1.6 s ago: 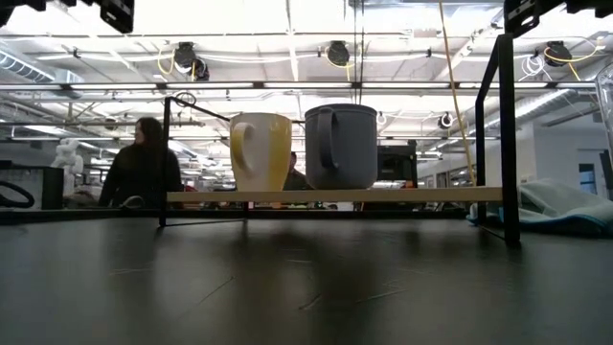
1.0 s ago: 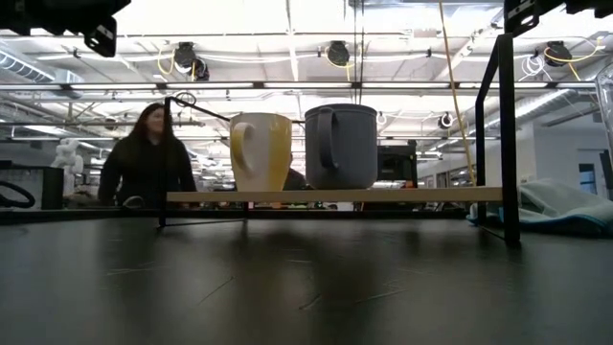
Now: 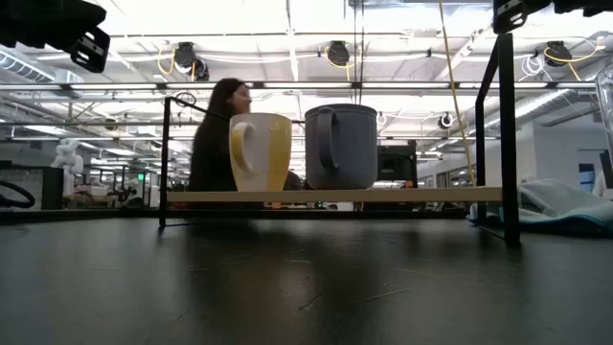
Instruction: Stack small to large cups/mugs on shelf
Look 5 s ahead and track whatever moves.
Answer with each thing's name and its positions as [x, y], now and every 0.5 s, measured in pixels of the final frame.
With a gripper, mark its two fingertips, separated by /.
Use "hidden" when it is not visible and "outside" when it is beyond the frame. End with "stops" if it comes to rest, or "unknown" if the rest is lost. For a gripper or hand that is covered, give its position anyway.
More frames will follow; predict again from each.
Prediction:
clear glass mug: [609, 129] [609, 129] [609, 129] [609, 129] [609, 129] [609, 129] [609, 129] [609, 129] [609, 129] [608, 125] [604, 114]
right gripper: outside outside outside outside outside outside [578, 91]/[611, 75] [584, 102]/[611, 88] [594, 120]/[611, 111] [598, 126]/[610, 119] [595, 111]/[607, 106]

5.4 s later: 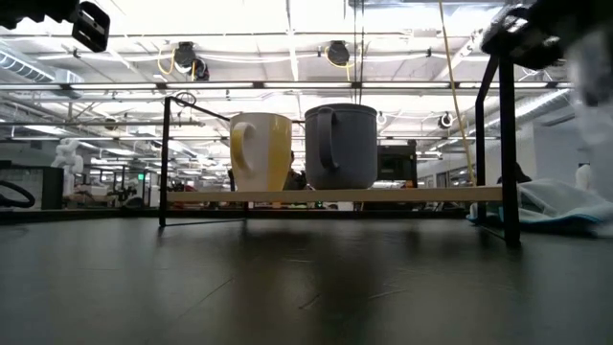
clear glass mug: [601, 105] [508, 17] [426, 44] [418, 63] [409, 81] [430, 98] [437, 125] [432, 141] [429, 144] stops
right gripper: [592, 100]/[603, 96] outside [406, 34]/[413, 32] [401, 54]/[407, 53] [396, 75]/[400, 74] [416, 94]/[421, 92] [421, 116]/[426, 115] [417, 127]/[422, 126] [415, 130]/[420, 129] [414, 132]/[419, 131] [408, 133]/[418, 130]

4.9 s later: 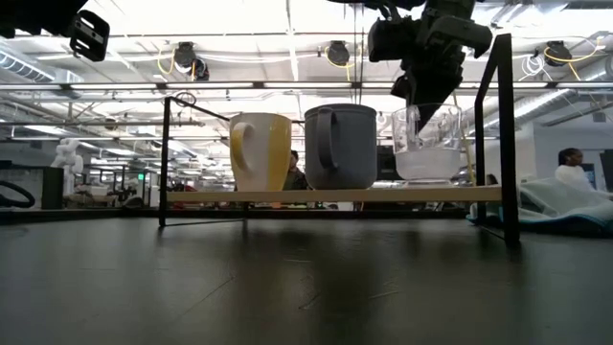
left gripper: outside outside outside outside [112, 14]/[109, 9] [114, 21]/[112, 15] [118, 32]/[116, 26] [125, 39]/[124, 34] [127, 48]/[125, 43] [132, 46]/[130, 40] [134, 44]/[132, 38]
right gripper: [413, 134]/[418, 132] [402, 120]/[413, 116] [399, 99]/[404, 96] [455, 35]/[470, 33] [491, 16]/[496, 17] [494, 13]/[498, 16] [497, 16]/[501, 20] [498, 11]/[503, 27] [503, 16]/[507, 20] [518, 9]/[522, 13] [520, 5]/[524, 9]

